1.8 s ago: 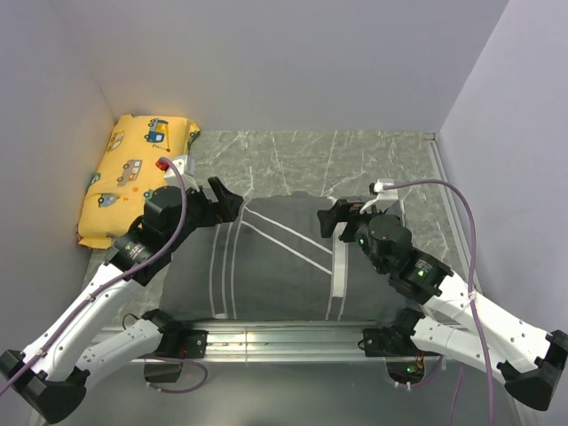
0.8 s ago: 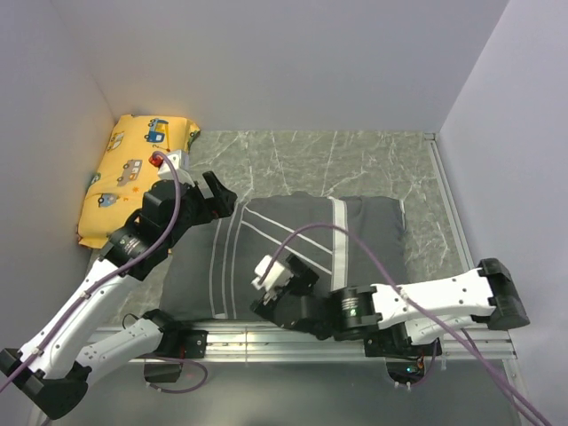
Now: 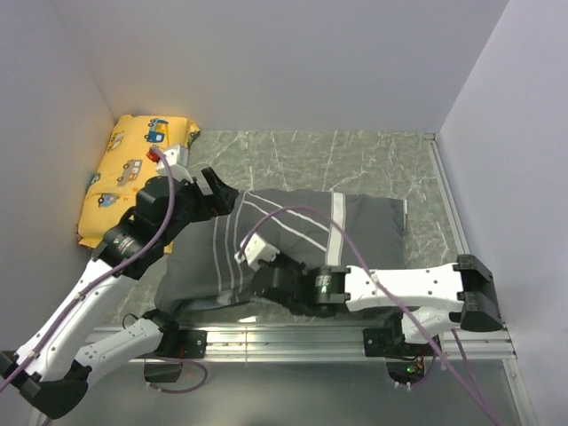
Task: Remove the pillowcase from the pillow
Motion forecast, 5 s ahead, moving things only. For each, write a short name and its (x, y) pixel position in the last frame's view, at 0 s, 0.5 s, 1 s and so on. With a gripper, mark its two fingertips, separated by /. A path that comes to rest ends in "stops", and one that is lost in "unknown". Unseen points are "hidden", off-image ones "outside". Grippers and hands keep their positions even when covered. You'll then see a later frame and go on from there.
grey striped pillowcase: (284, 250) (300, 185) (301, 201) (298, 209) (295, 209) (295, 209) (293, 208) (284, 202) stops
robot's left gripper: (207, 197)/(237, 191) (181, 157)/(210, 155) (233, 192)/(261, 188) (291, 207)/(321, 212) (317, 214)/(349, 226) (326, 217)/(341, 224) (316, 209)/(316, 209) (281, 192)/(281, 192) (287, 194)/(288, 194) (282, 190)/(283, 190) (245, 185)/(245, 185)
robot's right gripper: (277, 255)/(277, 255) (289, 136)/(289, 136) (288, 169)/(291, 169) (303, 118)/(327, 123) (369, 162)/(394, 173) (370, 198)/(395, 209) (360, 214)/(382, 223) (370, 218)/(370, 219) (310, 213)/(334, 209) (325, 210)/(325, 210) (374, 220)/(374, 220)

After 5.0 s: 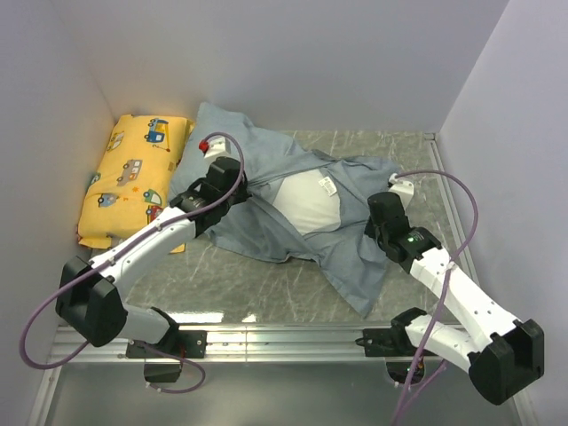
grey striped pillowcase: (284, 201) (285, 201) (284, 197) (282, 192) (282, 192) (282, 192) (281, 192) (280, 192) (273, 184) (274, 193) (278, 201)
white pillow: (273, 191) (273, 191) (282, 188) (285, 187) (284, 188) (284, 188) (282, 188) (279, 188) (271, 180) (267, 183) (269, 193)
robot's left gripper: (245, 187)/(245, 187) (258, 194)/(258, 194) (261, 186)/(261, 186) (248, 177)/(248, 177) (254, 177)/(267, 175) (247, 163)/(275, 161) (295, 177)/(327, 184) (314, 207)/(338, 216) (321, 188)/(321, 188) (303, 174)/(303, 174) (295, 211)/(295, 211)
robot's right gripper: (375, 222)/(375, 222) (338, 211)/(364, 214) (350, 220)/(351, 220) (355, 243)/(355, 243) (350, 236)/(350, 236) (350, 236)/(350, 236) (350, 236)/(350, 236) (350, 236)/(350, 236) (350, 231)/(350, 231) (349, 232)/(349, 232) (347, 216)/(362, 222)

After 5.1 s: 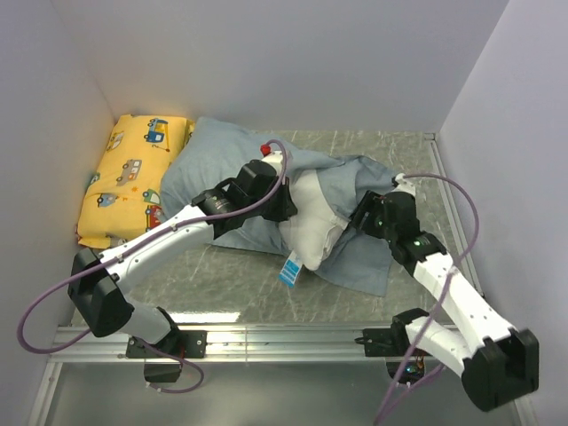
grey striped pillowcase: (279, 202) (276, 204) (273, 211) (271, 218) (291, 209) (300, 199) (300, 199) (294, 200) (296, 199) (300, 199) (298, 195)
white pillow: (270, 195) (271, 197) (286, 209) (298, 213) (321, 195) (330, 184) (325, 184) (325, 197) (333, 210) (337, 213) (339, 215)
robot's left gripper: (295, 211)/(295, 211) (298, 213)/(298, 213) (285, 218)/(285, 218) (281, 213)/(281, 213) (300, 175)/(300, 175) (302, 167)/(302, 167) (290, 163)/(290, 163) (304, 188)/(304, 188) (355, 190)/(368, 190) (308, 154)/(330, 150) (314, 175)/(338, 181)
robot's right gripper: (349, 214)/(369, 221) (339, 199)/(359, 203) (386, 181)/(386, 181) (349, 184)/(356, 189) (369, 165)/(385, 179) (385, 155)/(400, 172) (378, 147)/(385, 161) (366, 136)/(380, 145) (367, 163)/(388, 173) (368, 194)/(390, 203) (357, 217)/(380, 224)

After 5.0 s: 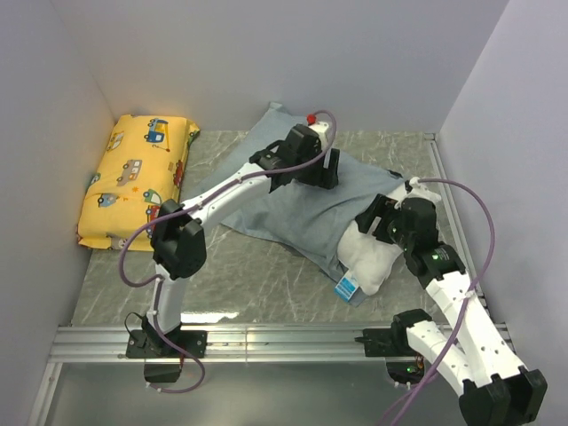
grey striped pillowcase: (298, 195) (298, 195) (293, 195) (298, 197) (302, 197) (302, 194) (300, 189) (256, 203) (242, 203) (250, 211) (250, 207)
white pillow: (339, 215) (339, 215) (345, 208) (351, 211) (350, 210) (355, 214) (354, 216) (325, 221) (313, 222) (318, 226) (323, 228)
robot's left gripper: (315, 177)/(338, 183) (314, 172)/(314, 172) (228, 128)/(228, 128) (237, 160)/(249, 157) (256, 192)/(280, 189) (285, 206)/(286, 205) (280, 204)/(280, 204) (239, 155)/(239, 155) (196, 155)/(196, 155) (224, 189)/(224, 189) (227, 187)/(227, 187)
robot's right gripper: (357, 217)/(379, 225) (367, 218)/(367, 218) (386, 206)/(386, 206) (388, 211)/(388, 211) (383, 210)/(383, 210) (363, 210)/(388, 216) (350, 232)/(366, 232) (354, 201)/(354, 201) (358, 209)/(358, 209) (350, 214)/(378, 215) (298, 244)/(326, 227)

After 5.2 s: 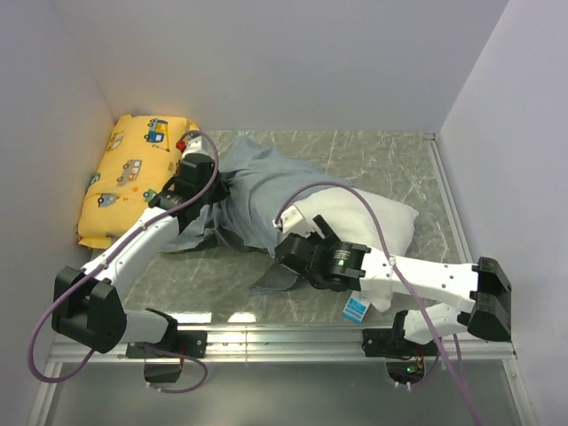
grey striped pillowcase: (250, 206) (256, 217) (264, 227) (272, 199) (259, 185) (262, 180) (251, 185) (247, 191) (257, 193) (264, 198) (262, 201)
white pillow: (325, 228) (326, 230) (328, 230) (322, 224) (300, 231) (299, 231) (311, 221) (326, 218) (338, 225) stops
robot's left gripper: (227, 187)/(227, 187) (226, 166)/(226, 166) (247, 141)/(253, 140) (250, 156)/(276, 154) (251, 186)/(274, 184) (265, 180)/(265, 180) (237, 151)/(237, 151) (233, 168)/(233, 168) (243, 172)/(243, 172) (285, 182)/(287, 182) (301, 220)/(324, 220)
robot's right gripper: (302, 254)/(326, 236) (298, 231)/(298, 231) (336, 199)/(336, 199) (334, 187)/(338, 187) (333, 189)/(355, 192) (298, 228)/(325, 223) (344, 217)/(344, 217) (361, 208)/(374, 210) (320, 212)/(348, 209) (329, 217)/(333, 217) (327, 218)/(329, 218)

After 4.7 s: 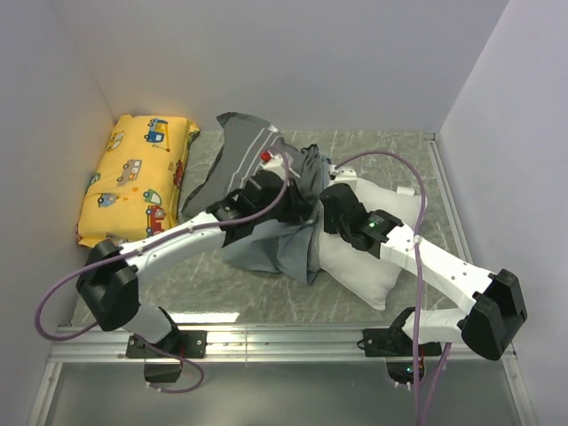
grey striped pillowcase: (261, 201) (263, 201) (264, 199) (266, 197) (257, 192) (254, 192) (256, 191) (253, 184) (259, 192) stops
white pillow: (341, 227) (341, 227) (341, 227) (341, 227) (347, 217) (346, 213) (350, 214) (350, 205) (358, 211) stops
robot's left gripper: (308, 209)/(311, 209) (289, 201)/(315, 199) (233, 181)/(257, 167) (251, 179)/(252, 178) (224, 159)/(224, 159) (206, 166)/(206, 166) (216, 171)/(216, 171) (190, 151)/(190, 151) (192, 153)/(203, 143) (232, 178)/(255, 172) (275, 228)/(300, 228)
robot's right gripper: (329, 217)/(331, 217) (327, 216)/(329, 216) (326, 217)/(328, 217) (326, 216)/(327, 216) (344, 205)/(344, 205) (349, 200)/(354, 200) (308, 220)/(335, 214) (342, 199)/(342, 199) (353, 205)/(353, 205) (355, 208)/(355, 208) (352, 210)/(352, 210)

